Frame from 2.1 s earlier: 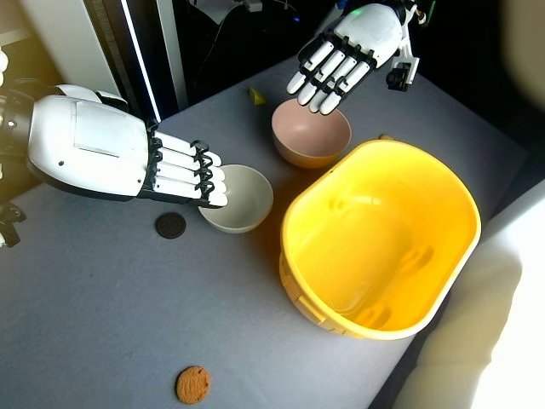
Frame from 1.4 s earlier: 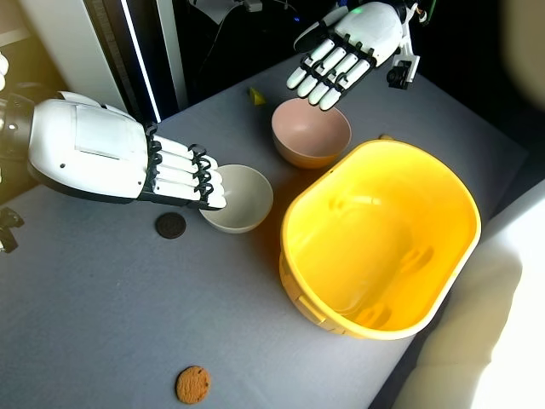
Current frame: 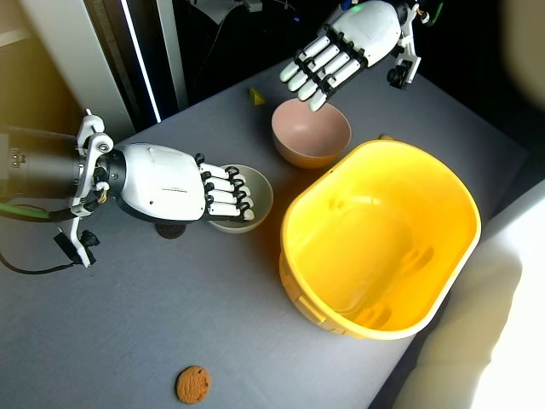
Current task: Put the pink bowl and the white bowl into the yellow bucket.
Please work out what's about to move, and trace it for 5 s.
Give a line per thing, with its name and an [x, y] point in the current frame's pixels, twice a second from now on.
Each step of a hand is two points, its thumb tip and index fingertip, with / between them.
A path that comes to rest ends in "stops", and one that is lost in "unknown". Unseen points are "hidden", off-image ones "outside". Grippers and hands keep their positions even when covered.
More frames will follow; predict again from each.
pink bowl: [312, 133] [312, 133] [312, 133] [312, 133] [312, 133] [314, 130] [317, 128] [319, 126] [318, 125] [313, 121] [313, 111]
white bowl: [236, 199] [237, 199] [238, 199] [238, 199] [238, 199] [235, 199] [232, 199] [229, 199] [225, 196] [217, 192] [215, 186]
left robot hand: [198, 170]/[243, 179] [208, 178]/[250, 185] [212, 179]/[250, 183] [209, 178]/[246, 181] [209, 178]/[247, 181] [209, 179]/[238, 181] [208, 179]/[228, 182] [207, 180]/[220, 182] [203, 176]/[216, 178] [194, 167]/[208, 169] [189, 157]/[204, 159]
right robot hand: [307, 51]/[283, 78] [314, 67]/[287, 98] [321, 88]/[294, 114] [326, 101]/[293, 123] [329, 105]/[295, 128] [327, 104]/[300, 124] [325, 104]/[306, 121] [323, 104]/[311, 118] [323, 102]/[310, 117] [325, 94]/[312, 107] [333, 78]/[320, 87]

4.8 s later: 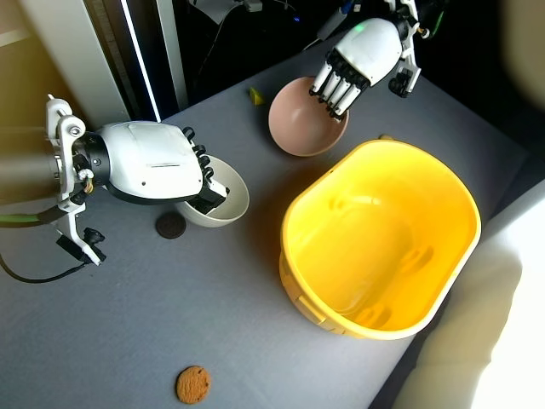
pink bowl: [308, 117] [320, 103] [331, 89] [346, 85] [365, 98] [384, 112] [401, 133] [417, 157] [433, 181] [436, 182] [390, 219]
white bowl: [211, 191] [221, 180] [230, 169] [245, 165] [268, 174] [291, 183] [311, 206] [331, 232] [351, 258] [348, 258] [346, 286]
left robot hand: [187, 162]/[202, 164] [192, 149]/[207, 152] [197, 137]/[213, 141] [210, 133]/[227, 138] [236, 141]/[254, 145] [262, 150]/[282, 153] [285, 174]/[305, 176] [306, 201]/[327, 203] [328, 228]/[349, 230] [322, 226]/[352, 228] [290, 213]/[381, 211]
right robot hand: [327, 84]/[314, 94] [341, 69]/[328, 78] [355, 55]/[341, 62] [370, 50]/[356, 56] [387, 60]/[372, 67] [404, 70]/[388, 78] [417, 88]/[402, 98] [430, 107]/[415, 120] [443, 126]/[428, 141] [445, 122]/[431, 141] [398, 95]/[441, 142]

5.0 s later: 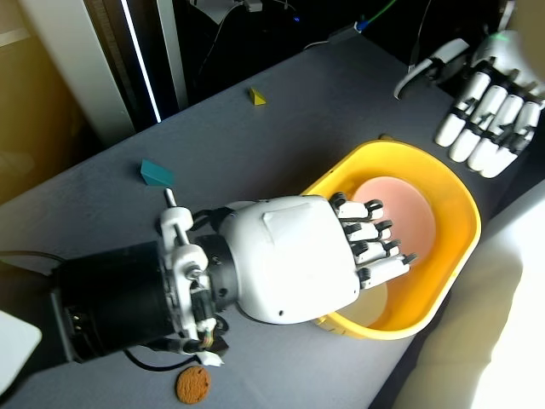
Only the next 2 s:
left robot hand: [290, 213]/[381, 211] [247, 124]/[340, 121] [226, 92]/[296, 100] [207, 82]/[273, 92] [200, 77]/[263, 87]
right robot hand: [398, 95]/[441, 142] [325, 49]/[330, 97] [285, 21]/[269, 70] [270, 27]/[253, 74] [262, 30]/[247, 78]

